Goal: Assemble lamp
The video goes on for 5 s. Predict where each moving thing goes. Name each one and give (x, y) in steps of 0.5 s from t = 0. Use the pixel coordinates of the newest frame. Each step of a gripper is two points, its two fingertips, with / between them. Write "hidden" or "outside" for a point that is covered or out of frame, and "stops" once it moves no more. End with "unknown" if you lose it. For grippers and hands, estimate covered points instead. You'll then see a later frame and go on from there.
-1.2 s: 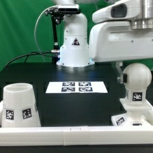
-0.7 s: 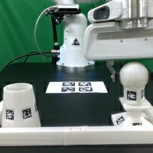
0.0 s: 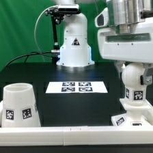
white lamp shade: (20, 109) (20, 109) (20, 109) (20, 109) (20, 109) (20, 109) (20, 109) (20, 109) (20, 109) (21, 109) (27, 110)
gripper: (128, 79)/(144, 83) (133, 79)/(141, 84) (125, 81)/outside (121, 74)/(152, 74) (101, 64)/(135, 61) (99, 64)/(133, 61) (43, 66)/(77, 64) (41, 69)/(75, 67) (22, 82)/(54, 81) (23, 98)/(54, 98) (36, 98)/(41, 99)

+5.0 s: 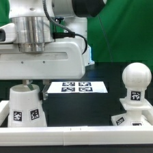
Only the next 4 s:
white lamp shade: (27, 110) (44, 79) (61, 57) (95, 45) (111, 53) (123, 65) (132, 76) (128, 87) (125, 86)
white lamp bulb: (136, 83) (136, 83) (136, 83) (136, 83) hidden hidden hidden (128, 82) (125, 82)
white lamp base: (134, 117) (134, 117) (134, 117) (134, 117) (133, 117) (130, 116) (128, 116) (126, 116) (123, 115)
gripper: (36, 98)/(41, 99) (50, 77)/(52, 77) (78, 37)/(80, 36) (102, 30)/(104, 30) (136, 26)/(138, 25) (145, 37)/(147, 37) (148, 62)/(150, 62) (141, 62)/outside (114, 49)/(147, 43)

